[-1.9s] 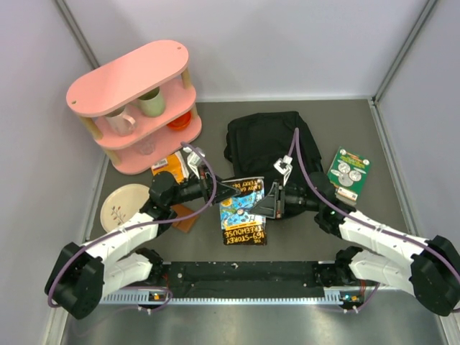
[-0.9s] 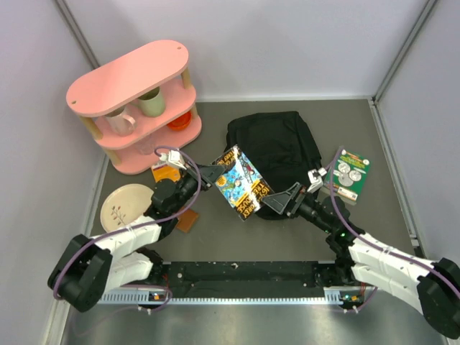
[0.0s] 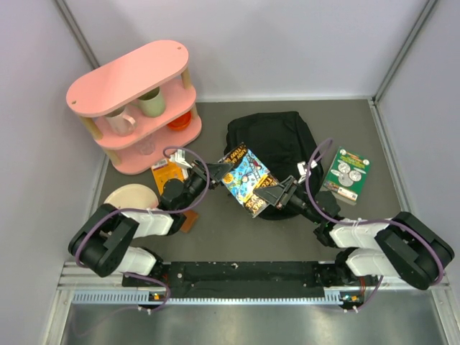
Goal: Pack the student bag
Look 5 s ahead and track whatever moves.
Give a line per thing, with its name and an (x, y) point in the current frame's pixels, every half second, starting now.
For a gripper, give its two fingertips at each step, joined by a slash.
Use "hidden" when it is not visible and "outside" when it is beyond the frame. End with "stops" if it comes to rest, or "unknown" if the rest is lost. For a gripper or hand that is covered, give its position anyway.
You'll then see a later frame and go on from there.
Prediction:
blue and black Treehouse book: (249, 180) (261, 179) (313, 180) (336, 180) (345, 184) (347, 193) (349, 197) (351, 199) (351, 200) (337, 202) (315, 195)
robot's left gripper: (232, 164)/(232, 163) (229, 168)/(238, 164) (232, 175)/(253, 183) (235, 179)/(256, 190) (250, 166)/(271, 176) (277, 189)/(294, 206) (280, 192)/(295, 210) (287, 198)/(287, 198) (282, 182)/(282, 182) (278, 168)/(278, 168) (279, 180)/(280, 181)
robot's right gripper: (255, 190)/(255, 191) (266, 190)/(266, 191) (313, 190)/(315, 191) (332, 190)/(334, 191) (343, 191)/(345, 193) (345, 204)/(346, 205) (345, 206)/(347, 208) (348, 208)/(350, 209) (348, 208)/(349, 210) (336, 212)/(337, 213) (311, 200)/(313, 202)

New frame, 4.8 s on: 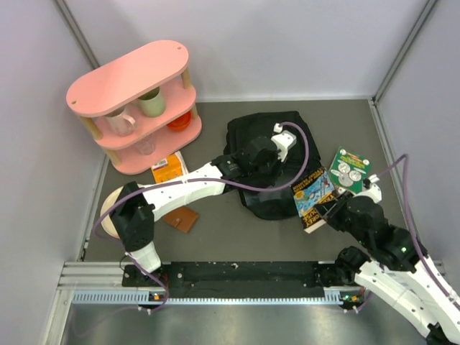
black backpack: (273, 164) (273, 164) (273, 164) (273, 167) (273, 171) (273, 176) (272, 180) (271, 178) (274, 170) (271, 174) (268, 178)
blue and black Treehouse book: (316, 199) (311, 186) (310, 188) (307, 196) (303, 204) (295, 192) (287, 179) (281, 175) (286, 177) (276, 170) (266, 163)
robot's left gripper: (281, 174)/(281, 174) (274, 180)/(287, 191) (272, 175)/(284, 183) (278, 172)/(278, 172) (277, 158)/(277, 158) (272, 163)/(272, 163) (273, 161)/(273, 161) (273, 156)/(273, 156) (274, 153)/(274, 153) (280, 161)/(280, 161) (275, 160)/(275, 160)
robot's right gripper: (316, 206)/(318, 207) (310, 194)/(312, 195) (309, 197)/(311, 198) (310, 203)/(312, 205) (304, 211)/(305, 213) (288, 203)/(288, 205) (285, 185)/(285, 187) (280, 179)/(280, 180) (283, 185)/(284, 186) (270, 181)/(271, 182) (263, 170)/(264, 171)

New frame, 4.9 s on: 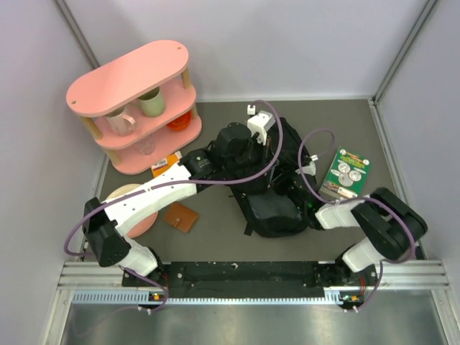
blue and black Treehouse book: (267, 164) (260, 160) (262, 164) (262, 169) (261, 165) (259, 160) (259, 160) (259, 161) hidden hidden hidden
robot's left gripper: (277, 161)/(277, 161) (266, 157)/(266, 157) (263, 159)/(263, 159) (262, 158)/(262, 158) (264, 160)/(264, 160) (262, 159)/(262, 159) (262, 158)/(262, 158) (259, 160)/(259, 160) (254, 161)/(269, 168) (270, 121)/(291, 132) (302, 144)/(320, 149)
robot's right gripper: (264, 171)/(265, 173) (257, 166)/(260, 170) (259, 177)/(262, 182) (264, 181)/(266, 184) (257, 179)/(257, 180) (253, 170)/(255, 173) (256, 171)/(267, 185) (272, 176)/(288, 188) (310, 180)/(328, 195) (353, 176)/(366, 199) (355, 175)/(363, 198)

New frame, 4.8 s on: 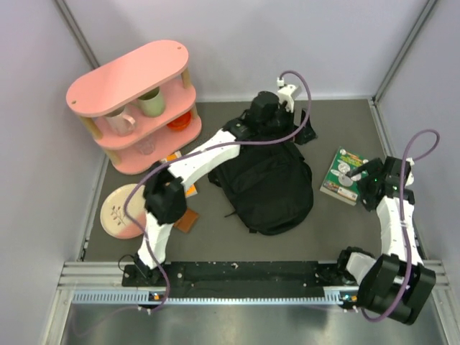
green paperback book: (346, 175) (346, 175) (346, 175) (344, 174) (343, 172) (343, 171) (343, 171) (344, 171) (343, 157) (308, 180) (288, 197)
robot's left gripper: (297, 128)/(316, 136) (311, 146)/(328, 150) (322, 170)/(338, 173) (322, 174)/(338, 176) (324, 175)/(332, 175) (328, 174)/(331, 174) (330, 173)/(333, 173) (333, 175)/(334, 174) (330, 156)/(332, 157) (280, 189)/(283, 190) (263, 198)/(278, 200)
robot's right gripper: (349, 176)/(360, 198) (353, 175)/(361, 196) (354, 176)/(363, 196) (351, 171)/(359, 188) (349, 173)/(356, 187) (348, 173)/(355, 187) (348, 173)/(354, 187) (348, 175)/(356, 191) (351, 156)/(358, 172) (315, 174)/(322, 187) (306, 195)/(311, 209)

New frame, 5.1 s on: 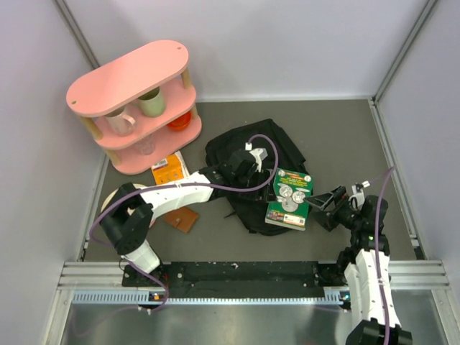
green paperback book: (290, 199) (291, 200) (295, 200) (303, 196) (303, 179) (300, 172) (299, 170) (299, 168) (297, 169) (296, 171) (295, 172)
robot's left gripper: (260, 196)/(275, 199) (264, 203)/(279, 205) (280, 209)/(292, 212) (276, 205)/(290, 209) (265, 172)/(279, 175) (283, 167)/(290, 169) (284, 166)/(288, 168) (279, 169)/(286, 173) (286, 169)/(287, 171) (283, 170)/(286, 172) (281, 170)/(286, 172)
robot's right gripper: (305, 199)/(309, 213) (301, 206)/(307, 221) (301, 208)/(307, 221) (307, 209)/(308, 211) (309, 191)/(310, 193) (308, 185)/(308, 186) (306, 186)/(306, 187) (307, 184)/(307, 185) (307, 184)/(306, 185) (306, 186)/(306, 187) (304, 188)/(305, 189)

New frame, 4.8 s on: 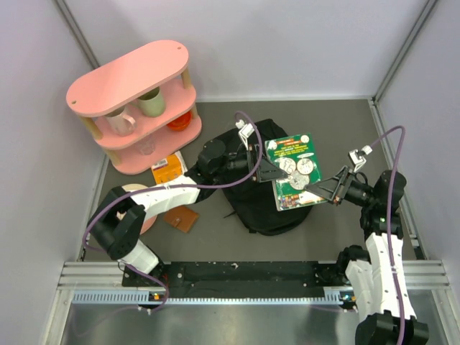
green paperback book: (295, 172) (293, 174) (281, 170) (245, 154) (250, 155) (255, 159) (258, 157) (287, 158) (311, 170) (336, 181) (354, 178)
robot's left gripper: (282, 171)/(286, 173) (280, 165)/(284, 167) (268, 162)/(271, 162) (233, 152)/(235, 150) (239, 153)/(241, 151) (245, 157)/(247, 155) (246, 155)/(247, 153) (239, 164)/(258, 165) (252, 196)/(272, 212) (255, 196)/(273, 214) (274, 197)/(289, 219)
robot's right gripper: (305, 187)/(305, 188) (303, 189)/(303, 190) (297, 174)/(301, 181) (288, 185)/(292, 195) (274, 177)/(276, 187) (268, 168)/(268, 174) (264, 169)/(263, 170) (291, 169)/(293, 171) (328, 187)/(330, 189) (333, 195)/(336, 198) (347, 187)/(351, 190)

